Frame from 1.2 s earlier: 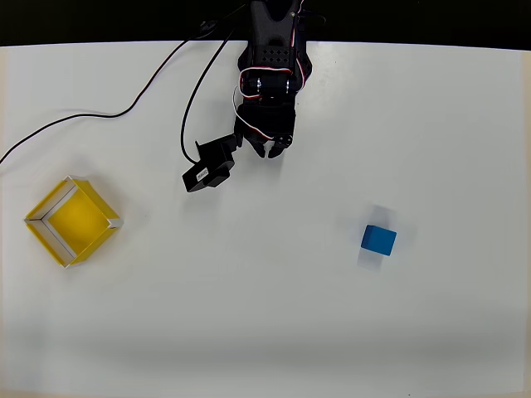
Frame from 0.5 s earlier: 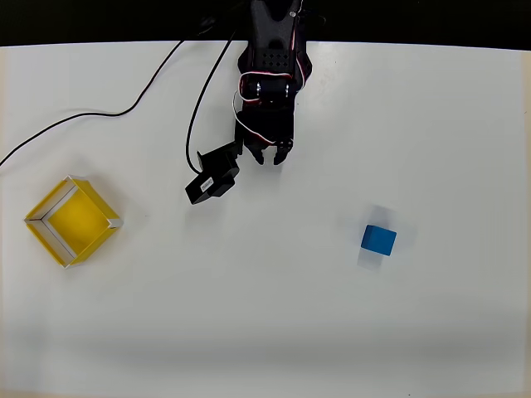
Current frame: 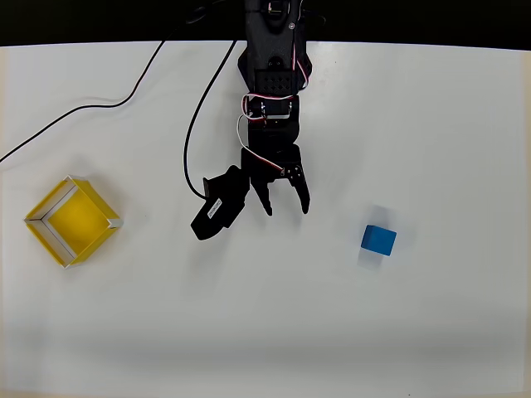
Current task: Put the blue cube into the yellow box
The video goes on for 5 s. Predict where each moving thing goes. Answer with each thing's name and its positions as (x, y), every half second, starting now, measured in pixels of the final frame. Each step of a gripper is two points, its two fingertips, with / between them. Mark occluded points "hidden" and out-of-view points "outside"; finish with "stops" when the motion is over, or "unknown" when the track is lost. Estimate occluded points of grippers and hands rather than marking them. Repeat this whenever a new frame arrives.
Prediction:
blue cube: (378, 240) (378, 240) (378, 240) (378, 241) (377, 244) (370, 250) (358, 264) (329, 289) (214, 291) (103, 239) (57, 216)
gripper: (273, 220)/(301, 219) (312, 231)/(357, 220) (333, 245)/(380, 229) (347, 262)/(392, 244) (359, 266)/(400, 247) (357, 262)/(376, 252) (345, 272)/(363, 262) (326, 306)/(348, 299) (193, 303)/(217, 309) (77, 222)/(95, 241) (41, 205)/(55, 225)

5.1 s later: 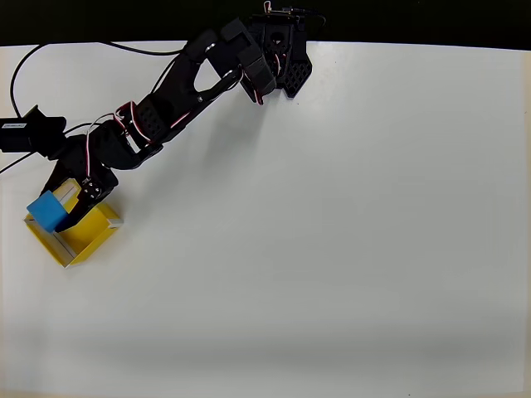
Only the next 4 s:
blue cube: (47, 211) (60, 215) (69, 218) (64, 218) stops
gripper: (38, 208)/(51, 229) (51, 214)/(63, 233) (53, 214)/(71, 242) (56, 222)/(71, 242) (172, 246)/(178, 249) (279, 208)/(279, 208) (277, 176)/(277, 176) (268, 155)/(268, 155) (262, 154)/(262, 154)

